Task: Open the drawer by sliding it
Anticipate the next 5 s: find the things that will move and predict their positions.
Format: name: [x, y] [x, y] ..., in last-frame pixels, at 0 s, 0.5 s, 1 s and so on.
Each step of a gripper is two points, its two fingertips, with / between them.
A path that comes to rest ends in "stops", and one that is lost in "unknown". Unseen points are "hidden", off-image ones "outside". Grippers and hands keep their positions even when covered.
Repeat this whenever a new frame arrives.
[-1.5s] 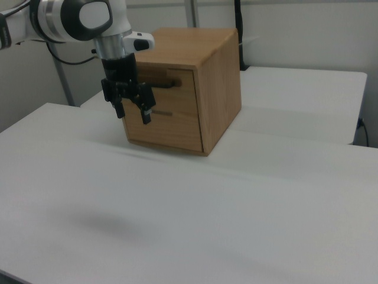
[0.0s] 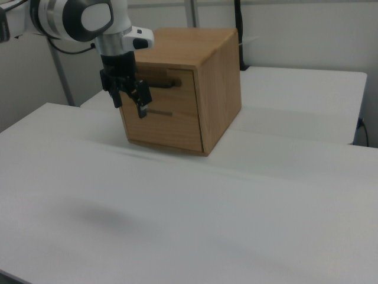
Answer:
wooden drawer with black handle: [168, 78] [168, 78] [168, 78] [168, 78] [168, 79] [166, 80] [161, 85] [149, 96] [138, 107] [132, 112] [132, 112]
gripper: [143, 117]/[121, 108] [146, 105]/[142, 85] [140, 97]/[146, 76] [146, 96]/[151, 83] [148, 94]/[151, 85] [149, 90]/[151, 87] [143, 96]/[144, 93] [120, 116]/[121, 113] [113, 125]/[113, 122] [99, 134]/[98, 117] [101, 122]/[79, 109]

